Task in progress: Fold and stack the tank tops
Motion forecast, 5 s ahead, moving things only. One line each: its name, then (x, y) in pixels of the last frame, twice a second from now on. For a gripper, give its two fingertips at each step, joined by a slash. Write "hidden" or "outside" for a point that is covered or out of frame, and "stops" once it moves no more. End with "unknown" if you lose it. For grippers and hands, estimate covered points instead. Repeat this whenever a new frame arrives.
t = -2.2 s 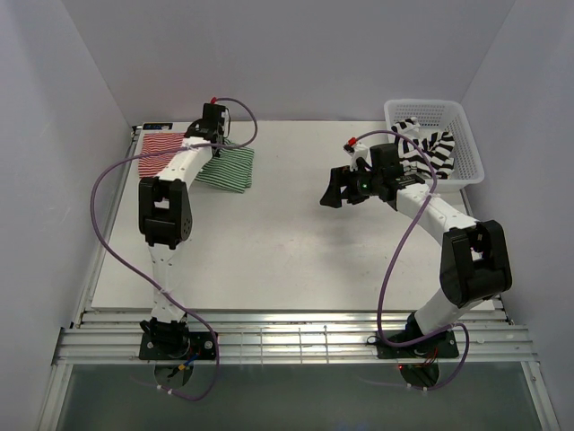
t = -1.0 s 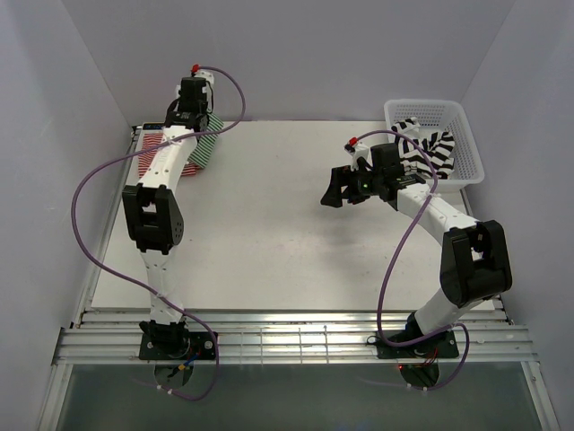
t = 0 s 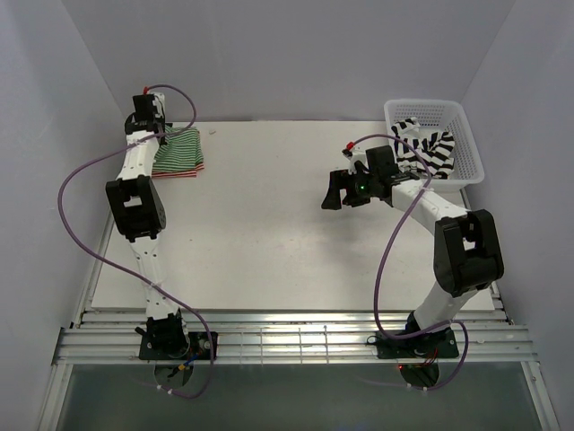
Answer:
black-and-white striped tank top: (423, 149) (423, 149) (423, 149) (423, 149) (422, 145) (387, 74) (299, 183) (300, 215) (299, 215) (294, 198) (300, 171)
robot's left gripper: (154, 142)/(154, 142) (134, 135)/(160, 135) (148, 129)/(174, 120) (198, 175)/(221, 164) (196, 174)/(219, 163) (195, 167)/(218, 154) (198, 192)/(219, 176) (215, 251)/(237, 235) (232, 243)/(232, 243) (223, 175)/(223, 175) (136, 122)/(136, 122)
robot's right gripper: (323, 206)/(342, 202) (323, 202)/(343, 199) (368, 161)/(391, 165) (414, 148)/(438, 156) (425, 150)/(426, 150) (376, 50)/(377, 50) (344, 140)/(355, 137) (353, 213)/(377, 211) (352, 224)/(375, 222) (374, 184)/(374, 183) (449, 142)/(450, 142)

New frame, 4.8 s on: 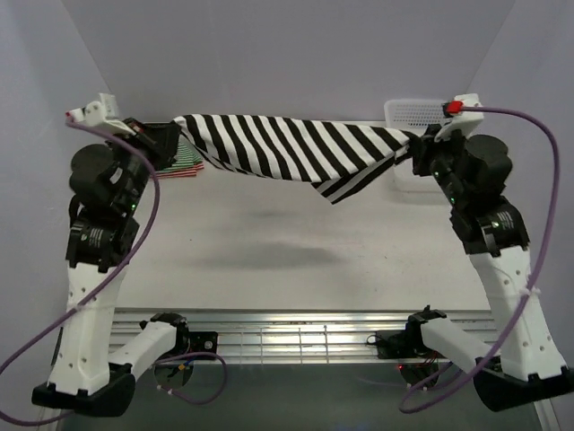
black-and-white striped tank top: (296, 151) (305, 200) (309, 229) (309, 232) (309, 232) (309, 232) (309, 232) (309, 232) (308, 235) (306, 239) (304, 241)
robot's left gripper: (178, 125)/(178, 125) (168, 119)/(168, 119) (206, 203)/(229, 190) (257, 237)/(284, 230) (265, 260)/(290, 251) (275, 258)/(296, 250) (279, 257)/(292, 253) (281, 257)/(289, 255) (285, 257)/(285, 257) (280, 260)/(280, 260) (277, 261)/(277, 261)
robot's right gripper: (413, 139)/(413, 139) (439, 150)/(439, 150) (366, 202)/(393, 200) (374, 222)/(402, 226) (382, 217)/(408, 223) (385, 216)/(411, 223) (389, 216)/(415, 224) (390, 216)/(416, 224) (389, 216)/(416, 224) (386, 216)/(412, 223) (389, 219)/(403, 224)

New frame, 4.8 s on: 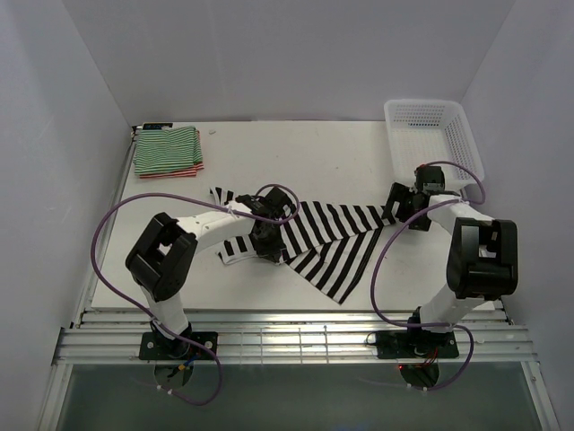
black-and-white striped tank top: (304, 241) (304, 241) (311, 231) (322, 203) (313, 174) (304, 139) (301, 129) (303, 228) (303, 252) (300, 230) (298, 211)
robot's left gripper: (277, 261)/(277, 261) (275, 261)/(275, 261) (267, 228)/(267, 228) (224, 152)/(224, 152) (207, 116)/(207, 116) (226, 80)/(226, 80) (220, 132)/(220, 132) (234, 248)/(256, 239) (238, 238)/(260, 226) (241, 228)/(263, 215) (238, 188)/(259, 176)
robot's right gripper: (384, 217)/(409, 226) (394, 221)/(395, 221) (402, 195)/(402, 195) (431, 153)/(432, 153) (431, 133)/(432, 133) (400, 86)/(401, 86) (398, 138)/(398, 138) (374, 236)/(397, 243) (354, 229)/(377, 231) (347, 219)/(369, 222) (344, 198)/(367, 201)

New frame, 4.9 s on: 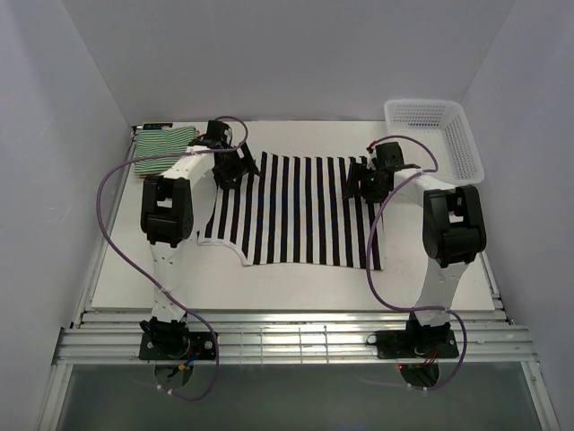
black-and-white striped tank top: (298, 211) (298, 211) (298, 211) (298, 211) (298, 211) (298, 211) (298, 211) (298, 209) (299, 207) (298, 203) (298, 199)
robot's left gripper: (238, 188)/(259, 176) (225, 202)/(249, 190) (224, 271)/(249, 256) (233, 271)/(249, 260) (243, 267)/(249, 263) (247, 265)/(247, 265) (247, 265)/(247, 265) (246, 265)/(246, 265) (248, 242)/(248, 242) (250, 223)/(250, 223) (251, 215)/(251, 215)
robot's right gripper: (344, 197)/(367, 201) (351, 190)/(376, 191) (373, 230)/(399, 236) (374, 233)/(401, 241) (376, 237)/(402, 244) (368, 253)/(394, 260) (372, 264)/(381, 267) (379, 266)/(379, 266) (378, 248)/(378, 248) (377, 230)/(377, 230) (377, 223)/(377, 223)

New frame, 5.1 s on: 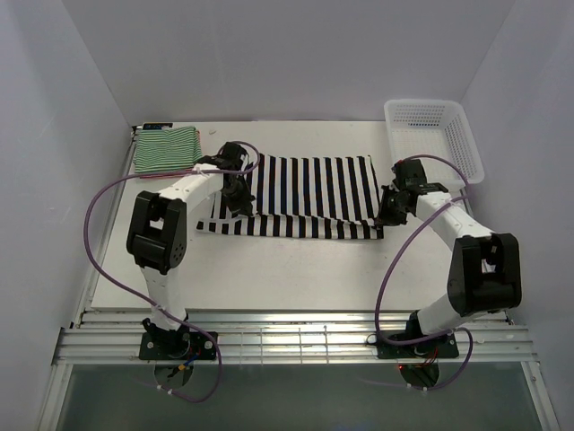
black-and-white striped tank top: (298, 198) (298, 198) (298, 198) (298, 198) (296, 201) (292, 219) (289, 231) stops
robot's left gripper: (251, 215)/(251, 215) (250, 213)/(250, 213) (238, 212)/(261, 201) (237, 218)/(260, 206) (235, 226)/(258, 213) (228, 257)/(250, 242) (226, 219)/(250, 205) (230, 189)/(254, 180) (237, 189)/(250, 185) (241, 187)/(245, 185) (245, 185)/(245, 185)
robot's right gripper: (377, 223)/(377, 223) (375, 220)/(376, 220) (362, 210)/(384, 215) (351, 219)/(375, 222) (349, 221)/(371, 225) (352, 251)/(375, 254) (352, 217)/(377, 218) (348, 182)/(373, 183) (345, 177)/(369, 178) (346, 178)/(370, 179) (345, 172)/(370, 172)

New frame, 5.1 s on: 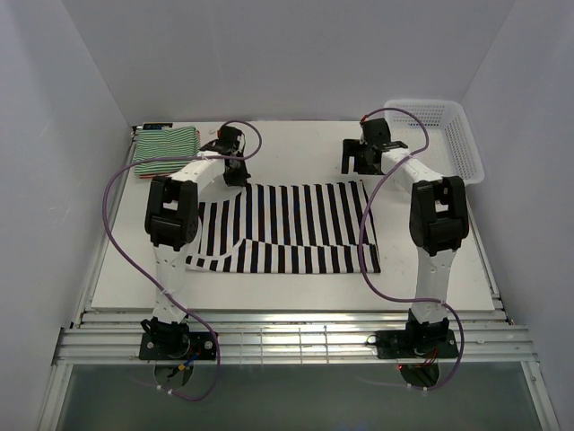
black-and-white striped tank top: (289, 230) (289, 230) (289, 230) (289, 231) (288, 232) (287, 236) (286, 242) stops
robot's left gripper: (245, 185)/(245, 185) (245, 185)/(245, 185) (245, 184)/(245, 184) (244, 187)/(244, 187) (241, 193)/(241, 193) (241, 203)/(241, 203) (241, 221)/(241, 221) (240, 229)/(240, 229) (237, 235)/(242, 234) (225, 236)/(250, 226) (227, 230)/(250, 218)
robot's right gripper: (345, 172)/(371, 173) (352, 176)/(366, 177) (357, 178)/(362, 178) (362, 179)/(362, 179) (365, 186)/(365, 186) (369, 195)/(369, 195) (372, 211)/(372, 211) (373, 221)/(373, 221) (372, 230)/(373, 230) (357, 234)/(382, 235) (336, 228)/(358, 227)

